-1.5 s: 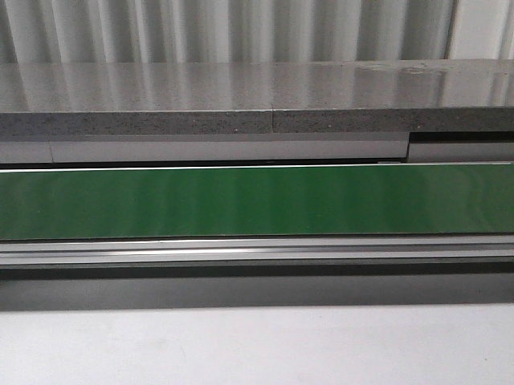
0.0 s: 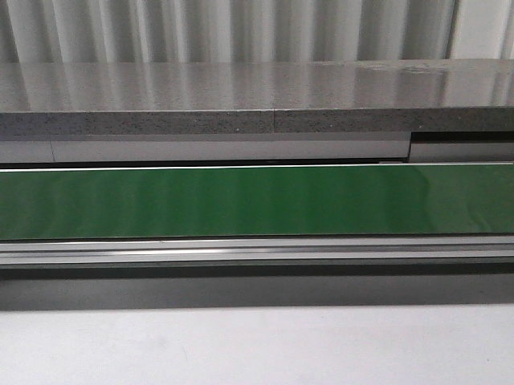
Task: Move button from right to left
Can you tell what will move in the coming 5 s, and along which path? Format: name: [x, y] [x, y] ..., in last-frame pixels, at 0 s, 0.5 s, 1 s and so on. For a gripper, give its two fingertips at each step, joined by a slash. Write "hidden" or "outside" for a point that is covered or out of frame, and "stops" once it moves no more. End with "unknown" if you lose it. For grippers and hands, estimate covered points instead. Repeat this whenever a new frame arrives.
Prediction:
yellow-capped push button: hidden hidden hidden hidden hidden hidden hidden hidden [512, 175] [503, 180] [482, 184]

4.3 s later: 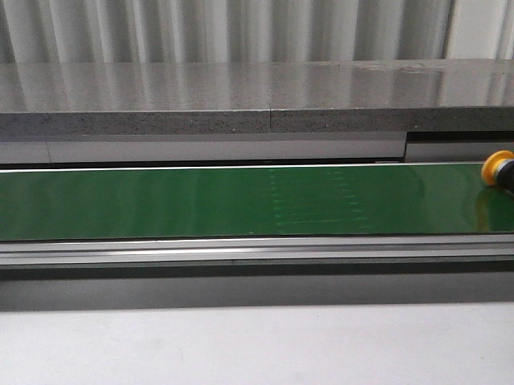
yellow-capped push button: [511, 178] [492, 184] [467, 185] [442, 187] [414, 187] [385, 188] [356, 188] [326, 189] [295, 189] [271, 176] [252, 154]
robot's left gripper: outside outside outside outside outside outside outside [167, 132]/[233, 112] [236, 189]/[302, 172] [235, 203]/[303, 191] [240, 224]/[281, 220]

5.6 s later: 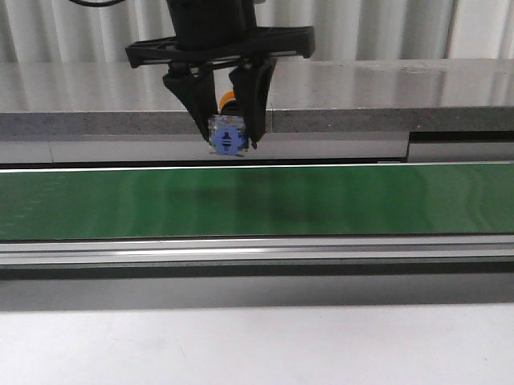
yellow-capped push button: [229, 127] [108, 84] hidden hidden hidden hidden hidden hidden hidden hidden hidden
robot's left gripper: [218, 147]/[250, 148] [107, 104]/[135, 104] outside outside outside outside outside outside outside outside outside

